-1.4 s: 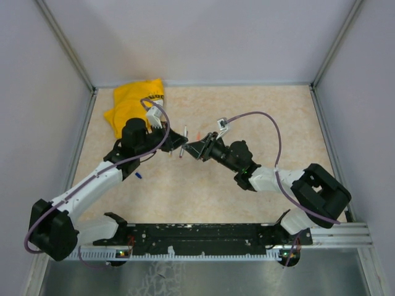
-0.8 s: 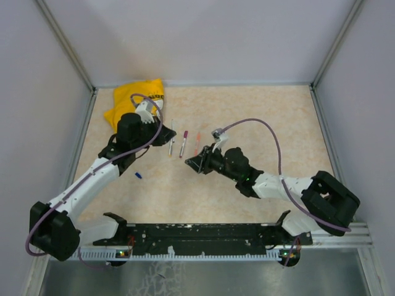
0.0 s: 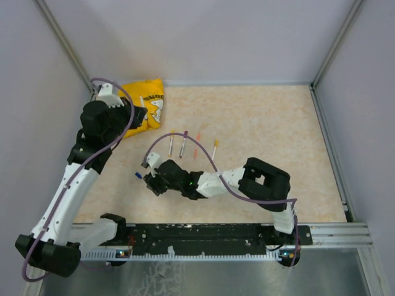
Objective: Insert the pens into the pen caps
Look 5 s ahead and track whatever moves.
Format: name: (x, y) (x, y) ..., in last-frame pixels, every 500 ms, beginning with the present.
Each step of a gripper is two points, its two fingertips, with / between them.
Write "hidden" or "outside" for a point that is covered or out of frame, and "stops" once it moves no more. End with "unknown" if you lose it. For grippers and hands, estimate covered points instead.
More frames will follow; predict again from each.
blue pen cap: (138, 175) hidden hidden hidden hidden hidden hidden hidden hidden hidden (237, 176)
white pen with blue tip: (144, 108) (137, 103) (129, 97) (123, 93) (123, 93) (134, 101) (154, 115) (185, 143) (185, 142) stops
robot's left gripper: (144, 109)/(145, 109) (129, 94)/(130, 94) (125, 94)/(126, 94) (125, 94)/(125, 94) (125, 94)/(126, 94) (135, 102)/(136, 102) (154, 115)/(155, 115) (186, 145)/(187, 145) (186, 143)/(186, 143) stops
robot's right gripper: (147, 186)/(153, 179) (137, 183)/(145, 173) (134, 181)/(142, 171) (134, 178)/(137, 174) (142, 178)/(143, 176) (173, 168)/(174, 166) (222, 157)/(224, 156) (238, 167)/(240, 167) (236, 171)/(241, 171) stops

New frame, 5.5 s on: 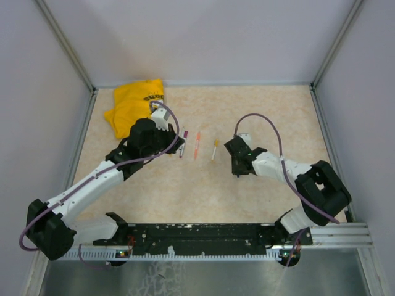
blue pen cap: (238, 175) hidden hidden (214, 136) (213, 136) (211, 137) (210, 138) (210, 138) (211, 135) (210, 136) (209, 138)
white pen with blue tip: (181, 138) (187, 142) (194, 145) (202, 149) stops
robot's left gripper: (183, 140)/(183, 141) (185, 141)/(186, 141) (201, 150)/(201, 150) (204, 152)/(205, 152) stops
robot's right gripper: (237, 171)/(239, 171) (232, 156)/(234, 156) (217, 139)/(219, 139) (215, 132)/(216, 132) (212, 131)/(213, 131) (211, 132)/(212, 132) (211, 133)/(212, 132) (212, 132)/(213, 132) (212, 129)/(213, 129) (211, 131)/(212, 130) (210, 133)/(211, 133)

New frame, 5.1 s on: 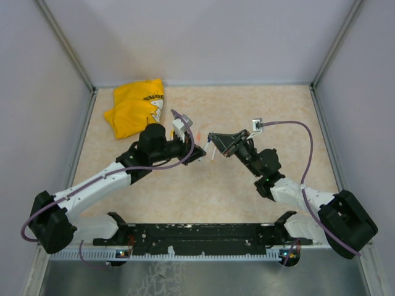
blue pen cap: (209, 139) (208, 138) (207, 137) (206, 130) (205, 127) (204, 127) (207, 133) (209, 136) (210, 136) (211, 134) (209, 139)
white pen with blue tip: (204, 150) (204, 150) (203, 149) (203, 143) (202, 140) (201, 141) (203, 145) (205, 148) (206, 148) (207, 147) (207, 151)
robot's left gripper: (205, 152)/(206, 153) (205, 151)/(206, 151) (205, 149)/(205, 150) (204, 149)/(204, 149) (204, 143)/(205, 143) (203, 142)/(203, 142) (204, 147)/(205, 147) (207, 150)/(207, 150) stops
robot's right gripper: (210, 133)/(211, 133) (209, 133)/(210, 133) (208, 133)/(208, 133) (206, 133)/(207, 133) (203, 139)/(206, 138) (214, 136)/(219, 135) (212, 120)/(219, 119) (206, 127)/(212, 125) (208, 128)/(210, 127) (209, 126)/(210, 125) (207, 128)/(208, 127)

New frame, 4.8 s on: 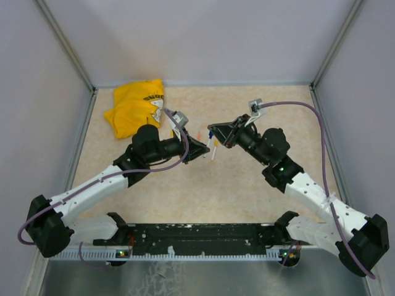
blue pen cap: (211, 134) (207, 144) (206, 151) (207, 154) (207, 155) (206, 151) (204, 135) (203, 125) (206, 125) (211, 128) hidden
white pen with blue tip: (207, 147) (206, 155) (205, 163) (204, 165) (203, 167) (204, 163) (203, 148) (202, 138) (204, 138) (207, 142) (207, 146)
robot's left gripper: (209, 147)/(209, 147) (207, 154)/(207, 154) (206, 161)/(207, 161) (205, 164)/(205, 164) (204, 165)/(205, 165) (206, 162)/(206, 162) (206, 144)/(206, 144) (204, 139)/(204, 139) (206, 138)/(206, 138) (209, 143)/(209, 143) (207, 149)/(207, 149)
robot's right gripper: (209, 126)/(210, 126) (204, 137)/(205, 136) (203, 146)/(205, 145) (205, 149)/(206, 148) (205, 151)/(206, 150) (205, 146)/(207, 146) (204, 142)/(208, 140) (213, 148)/(219, 147) (225, 159)/(233, 158) (230, 162)/(239, 161) (231, 162)/(240, 161)

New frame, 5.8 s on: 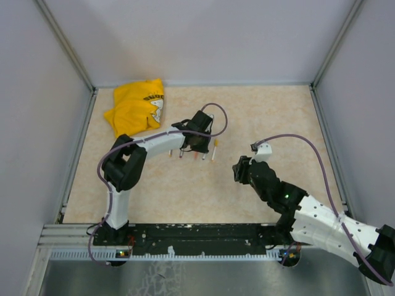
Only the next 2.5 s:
robot's left gripper: (205, 151)/(206, 151) (202, 151)/(204, 151) (202, 149)/(207, 150) (190, 126)/(199, 128) (154, 127)/(172, 127) (133, 139)/(154, 137)
robot's right gripper: (233, 166)/(242, 165) (233, 166)/(242, 166) (233, 167)/(243, 166) (235, 157)/(247, 158) (246, 145)/(261, 147) (255, 140)/(271, 142)

